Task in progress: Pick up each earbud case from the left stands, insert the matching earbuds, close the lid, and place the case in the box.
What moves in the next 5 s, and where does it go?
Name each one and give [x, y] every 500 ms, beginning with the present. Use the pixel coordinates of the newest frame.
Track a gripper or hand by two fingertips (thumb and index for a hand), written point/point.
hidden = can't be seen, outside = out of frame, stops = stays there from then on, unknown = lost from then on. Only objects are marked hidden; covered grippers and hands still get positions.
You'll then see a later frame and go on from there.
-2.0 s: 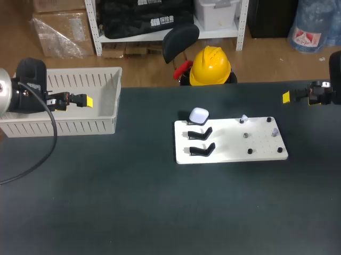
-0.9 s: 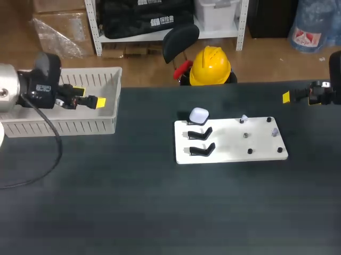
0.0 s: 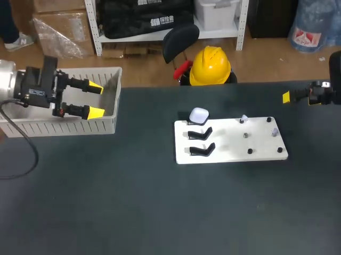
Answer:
robot's left gripper: [102, 91]/[103, 112] [136, 91]/[138, 113] [164, 99]/[167, 121] [169, 99]/[172, 121] [175, 101]/[175, 122] [187, 101]/[187, 121] [195, 104]/[197, 123] [200, 108]/[201, 124] [201, 111]/[201, 123] [201, 113]/[202, 122] [201, 116]/[201, 121]

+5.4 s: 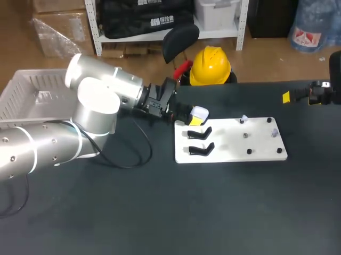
lavender earbud case: [199, 115] [198, 107] [204, 96] [218, 85] [226, 89] [229, 92] [226, 87] [218, 81] [213, 82] [212, 85] [212, 85]
robot's left gripper: [202, 116]/[201, 121] [201, 111]/[201, 116] [206, 95]/[206, 100] [220, 86]/[221, 92] [229, 92]/[229, 98] [233, 95]/[232, 101] [232, 93]/[231, 99] [219, 82]/[220, 87] [217, 87]/[217, 93] stops
robot's right gripper: [286, 100]/[310, 102] [286, 100]/[310, 102] [272, 102]/[296, 103] [246, 108]/[269, 106] [237, 101]/[259, 101] [237, 98]/[258, 98] [243, 92]/[265, 92] [259, 103]/[283, 96] [267, 111]/[295, 102] [270, 120]/[299, 110] [269, 136]/[298, 126]

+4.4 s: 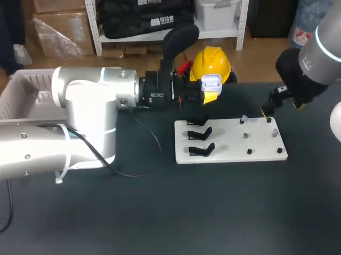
lavender earbud: [275, 132] [275, 132] [275, 132] [275, 132] [275, 132] [275, 132] [276, 130] [274, 117] [272, 106] [263, 103] [253, 97]
red-handled tool: [183, 70] [183, 70] [183, 70] [183, 70] [183, 70] [183, 70] [183, 70] [183, 70] [195, 40] hidden hidden
human hand: outside [31, 5]/[28, 11] outside [201, 46]/[205, 49] outside outside outside outside [206, 42]/[205, 49] outside outside
robot's right gripper: [268, 117]/[297, 107] [271, 133]/[300, 122] [265, 138]/[291, 128] [272, 137]/[285, 131] [273, 137]/[284, 132] [273, 136]/[282, 132] [275, 135]/[279, 133] [272, 124]/[277, 122] [268, 107]/[274, 104] [262, 105]/[268, 104] [250, 97]/[256, 98]

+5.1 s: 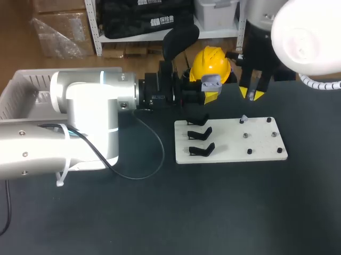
lavender earbud: [251, 96] [239, 90] [227, 84] [217, 79] [217, 80] [217, 82] stops
robot's right gripper: [249, 96]/[255, 98] [247, 96]/[253, 97] [226, 81]/[232, 83] [215, 78]/[221, 79] [216, 80]/[222, 81] [216, 84]/[222, 85] [215, 85]/[221, 86] [209, 78]/[228, 81] [226, 84]/[264, 87] [245, 89]/[282, 95] [247, 102]/[279, 109]

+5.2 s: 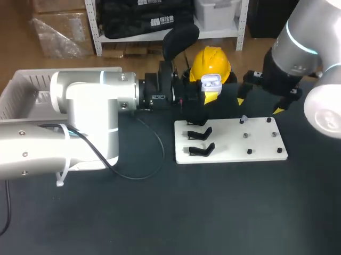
robot's right gripper: [243, 104]/[274, 111] [241, 112]/[271, 119] [239, 116]/[268, 124] [235, 117]/[263, 125] [240, 120]/[254, 124] [240, 120]/[252, 124] [242, 120]/[250, 123] [243, 121]/[248, 123] [242, 117]/[247, 118] [247, 113]/[252, 113] [242, 114]/[248, 114]

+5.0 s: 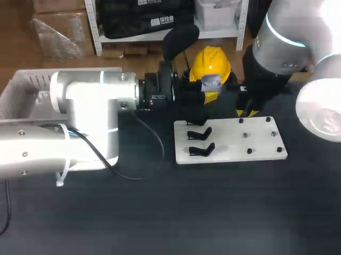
lavender earbud: [245, 113] [241, 109] [236, 106] [228, 101] [220, 90] [219, 83] [215, 81] [212, 83] [211, 84] stops
robot's right gripper: [242, 114]/[248, 114] [240, 106]/[246, 106] [234, 107]/[240, 107] [226, 102]/[232, 101] [217, 90]/[224, 89] [216, 83]/[222, 81] [211, 80]/[217, 78] [210, 82]/[215, 80] [208, 83]/[214, 81] [207, 84]/[212, 82] [208, 86]/[213, 84]

